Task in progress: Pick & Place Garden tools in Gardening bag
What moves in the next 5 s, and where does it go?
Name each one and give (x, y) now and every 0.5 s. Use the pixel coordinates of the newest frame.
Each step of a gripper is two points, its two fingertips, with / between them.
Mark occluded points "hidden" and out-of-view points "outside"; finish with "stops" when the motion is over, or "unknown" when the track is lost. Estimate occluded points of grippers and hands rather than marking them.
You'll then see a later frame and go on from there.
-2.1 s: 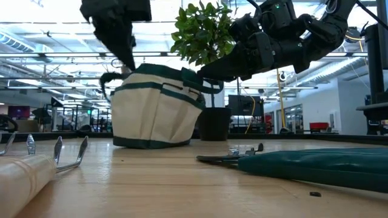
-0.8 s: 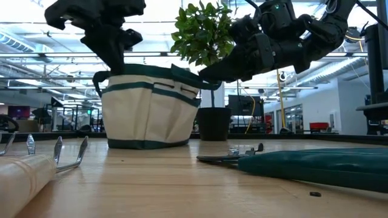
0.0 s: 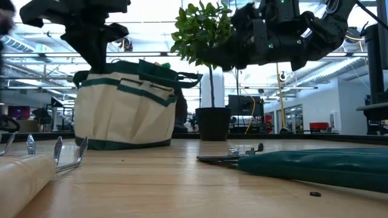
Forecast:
wooden-handled hand rake: (4, 149) (4, 149) (4, 149) (4, 149) (4, 149) (4, 149) (4, 149) (3, 149) (10, 140) (84, 51) (139, 35)
robot's left gripper: (105, 72)/(104, 72) (112, 63)/(111, 63) (138, 52)/(136, 50) (132, 45)/(131, 34) (57, 13)/outside outside outside outside outside (81, 59)/(82, 54) (142, 42)/(145, 39)
robot's right gripper: (195, 57)/(195, 57) (197, 62)/(195, 65) (197, 62)/(195, 66) (197, 62)/(195, 66) (198, 60)/(195, 65) (200, 52)/(196, 57) (200, 51)/(195, 56) (200, 51)/(195, 56) (201, 52)/(196, 58) stops

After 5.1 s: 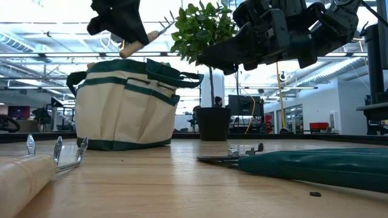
canvas gardening bag: (126, 105) (126, 105) (115, 102) (110, 101) stops
wooden-handled hand rake: (149, 37) (141, 61) hidden hidden hidden hidden hidden hidden hidden hidden hidden
wooden-handled hand rake: (34, 173) (34, 173) (34, 173) (34, 173) (34, 173) (34, 173) (34, 173) (34, 173) (34, 173) (59, 172) (94, 136)
robot's left gripper: (144, 45)/(147, 43) (139, 67)/(141, 66) (108, 75)/(112, 73) (95, 80)/(100, 77) (96, 79)/(101, 75) (131, 41)/(134, 32) (141, 13)/(135, 2) (135, 46)/(119, 32) (112, 88)/(67, 78) (93, 169)/(34, 185) (80, 172)/(54, 178)
robot's right gripper: (202, 56)/(197, 62) (204, 57)/(198, 63) (201, 58)/(197, 63) (198, 64)/(197, 69) (196, 63)/(196, 70) (198, 69)/(198, 76) (198, 70)/(198, 77) (199, 72)/(199, 79) (200, 76)/(200, 82) stops

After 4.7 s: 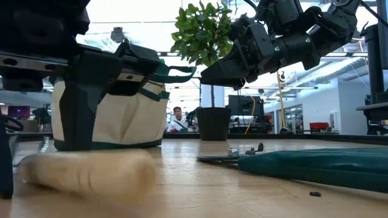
canvas gardening bag: (110, 101) (110, 101) (110, 101) (110, 101) (108, 101) (103, 99) (91, 98) (86, 99) stops
wooden-handled hand rake: (73, 171) (104, 119) (123, 55) (134, 30) (133, 53) (119, 62) hidden hidden hidden hidden hidden
robot's left gripper: (93, 172)/(34, 187) (113, 135)/(96, 137) outside (146, 31)/(149, 29) (142, 64)/(146, 63) (124, 67)/(128, 66) (103, 85)/(106, 84) (106, 89)/(110, 89) (103, 91)/(106, 91) (116, 59)/(120, 50) (113, 27)/(118, 24)
robot's right gripper: (201, 77)/(200, 83) (201, 77)/(200, 83) (201, 78)/(201, 84) (201, 78)/(201, 83) (201, 78)/(201, 84) (201, 78)/(201, 84) (201, 78)/(201, 84) (201, 78)/(201, 84) (201, 78)/(201, 84) (213, 76)/(206, 85) (248, 92)/(233, 107)

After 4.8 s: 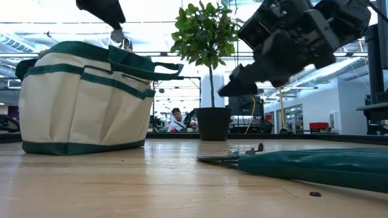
green-handled pruning shears: (300, 167) (300, 167) (300, 167) (300, 167) (298, 167) (291, 163) (258, 147) (195, 52) hidden hidden hidden
robot's left gripper: (121, 29)/(125, 22) (106, 35)/(113, 36) (110, 34)/(118, 37) (110, 35)/(118, 38) (110, 35)/(118, 38) (110, 35)/(118, 38) (110, 35)/(118, 38) (106, 41)/(113, 43) (93, 42)/(100, 45) (91, 44)/(95, 45) (89, 41)/(94, 44)
robot's right gripper: (233, 81)/(218, 94) (272, 95)/(257, 116) (291, 117)/(271, 136) (315, 141)/(296, 152) (317, 184)/(296, 178) (312, 175)/(300, 167) (272, 143)/(269, 140) (213, 55)/(212, 53) outside outside outside

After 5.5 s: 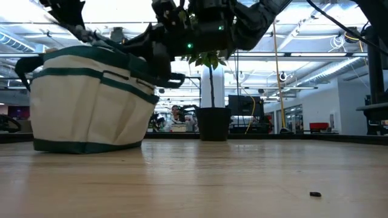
canvas gardening bag: (92, 101) (102, 103) (111, 105) (111, 105) (111, 105) (111, 105) (111, 105) (119, 103) (127, 98) (137, 95) (155, 98)
robot's left gripper: (82, 40)/(86, 42) (81, 40)/(86, 41) (80, 40)/(85, 42) (74, 43)/(79, 44) (54, 48)/(53, 50) (38, 79)/(33, 82) (53, 89)/(52, 92) (62, 86)/(62, 86) (99, 35)/(99, 35) (112, 39)/(112, 40) (123, 42)/(123, 42)
robot's right gripper: (121, 55)/(122, 52) (133, 75)/(132, 69) (135, 80)/(132, 67) (146, 69)/(144, 53) (191, 81)/(183, 71) (189, 105)/(183, 91) (178, 99)/(173, 85) (169, 73)/(169, 72) (179, 17)/(179, 17) (181, 14)/(181, 14) (183, 6)/(183, 6)

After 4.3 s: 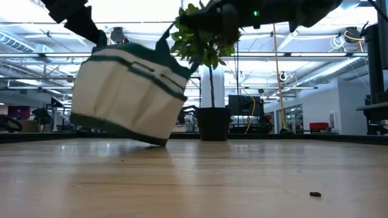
canvas gardening bag: (130, 93) (148, 96) (166, 100) (180, 103) stops
robot's left gripper: (106, 45)/(106, 45) (115, 43)/(115, 44) (145, 41)/(145, 41) (154, 64)/(154, 64) (155, 67)/(155, 69) (155, 69)/(155, 70) (151, 72)/(150, 74) (145, 51)/(144, 55) (118, 39)/(117, 41) (98, 33)/(98, 34) (84, 25)/(86, 25)
robot's right gripper: (179, 24)/(180, 24) (181, 2)/(181, 2) (185, 19)/(185, 19) (191, 25)/(191, 24) (192, 36)/(193, 35) (195, 44)/(196, 38) (203, 54)/(201, 46) (221, 73)/(214, 63) (235, 48)/(226, 41) (264, 18)/(251, 18) (277, 17)/(275, 18)

